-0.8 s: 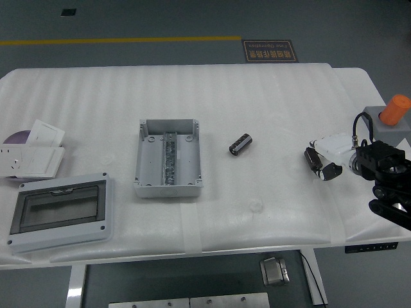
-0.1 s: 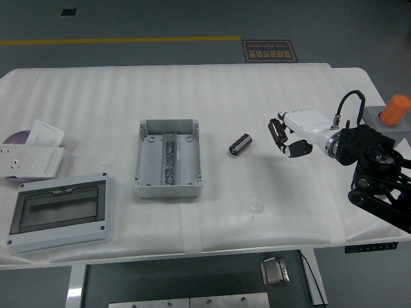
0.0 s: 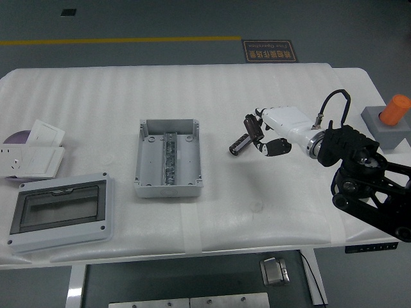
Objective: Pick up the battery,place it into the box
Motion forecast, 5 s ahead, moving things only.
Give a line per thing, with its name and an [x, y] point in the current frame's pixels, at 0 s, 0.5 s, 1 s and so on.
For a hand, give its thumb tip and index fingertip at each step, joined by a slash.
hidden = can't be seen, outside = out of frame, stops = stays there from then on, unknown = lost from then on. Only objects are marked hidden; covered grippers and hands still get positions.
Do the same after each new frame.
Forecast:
black cylindrical battery: [254, 128] [191, 137] [170, 169] [187, 166] [193, 166] stops
black cylindrical battery: [241, 144] hidden [241, 144] [241, 144] [241, 144] [241, 144] [240, 146] [239, 148] [238, 149] [236, 151] [228, 144]
right robot hand: [254, 142]/[257, 114] [191, 151]/[189, 122] [175, 172]/[167, 136] [201, 157]/[211, 117] [218, 156]/[234, 116] [224, 159]/[241, 122] [225, 160]/[241, 128] [224, 158]/[239, 135] [227, 157]/[240, 138] [228, 158]/[239, 140] [220, 152]/[229, 133]

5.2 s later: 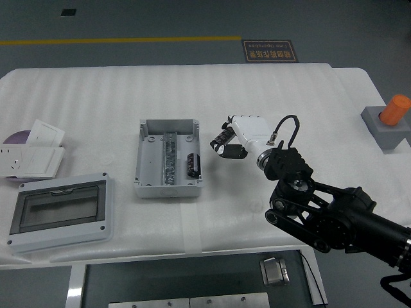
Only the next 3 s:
black cylindrical battery: [223, 138] [180, 146] [173, 173] stops
right robot hand: [215, 147]/[223, 127] [173, 158]/[177, 134] [172, 162]/[179, 118] [229, 129]/[247, 90] [297, 115]/[323, 87] [321, 112]/[347, 90] [320, 108]/[344, 89]

